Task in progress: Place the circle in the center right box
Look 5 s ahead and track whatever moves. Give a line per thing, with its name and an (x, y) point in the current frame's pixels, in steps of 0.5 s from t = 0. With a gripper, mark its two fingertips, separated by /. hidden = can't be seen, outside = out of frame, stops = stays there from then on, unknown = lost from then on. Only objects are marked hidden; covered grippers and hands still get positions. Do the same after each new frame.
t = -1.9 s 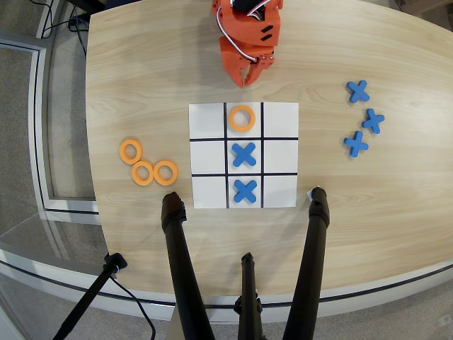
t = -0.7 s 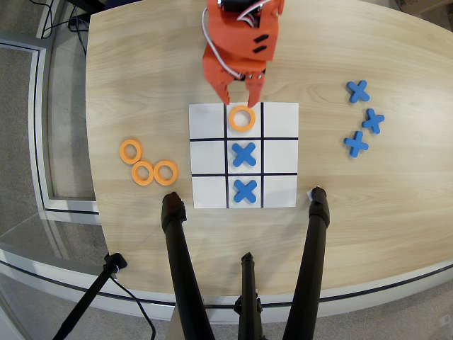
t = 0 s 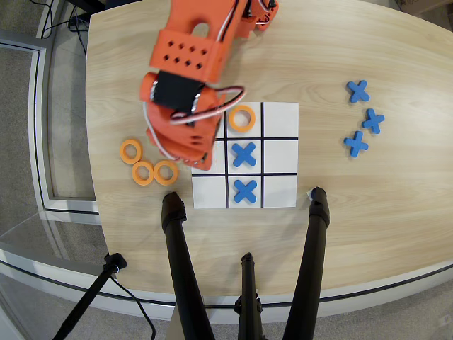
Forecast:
orange ring: (166, 172) hidden hidden hidden hidden hidden hidden hidden hidden (228, 162) hidden
gripper: (184, 158)/(204, 168) (167, 168)/(184, 178) (161, 171)/(176, 182) (168, 173)/(183, 183) (171, 173)/(185, 183) (172, 171)/(174, 173) (175, 169)/(177, 171) (221, 159)/(224, 160) (277, 140)/(280, 141) (242, 164)/(245, 165) (216, 155)/(218, 156)

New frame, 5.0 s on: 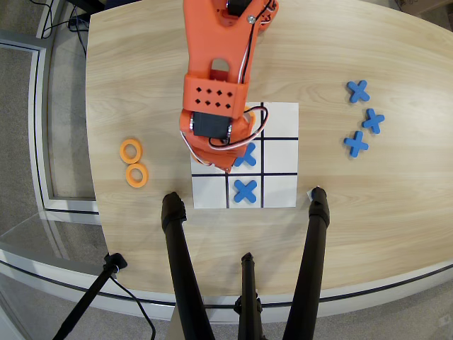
gripper: (216, 155)/(218, 156) (217, 157)/(219, 159) (218, 160)/(220, 161) (217, 164)/(220, 166) (216, 163)/(222, 166) (204, 177)/(218, 186) (224, 100)/(237, 104) (232, 77)/(232, 77) (182, 29)/(182, 29) (183, 7)/(183, 7) (182, 12)/(182, 12)

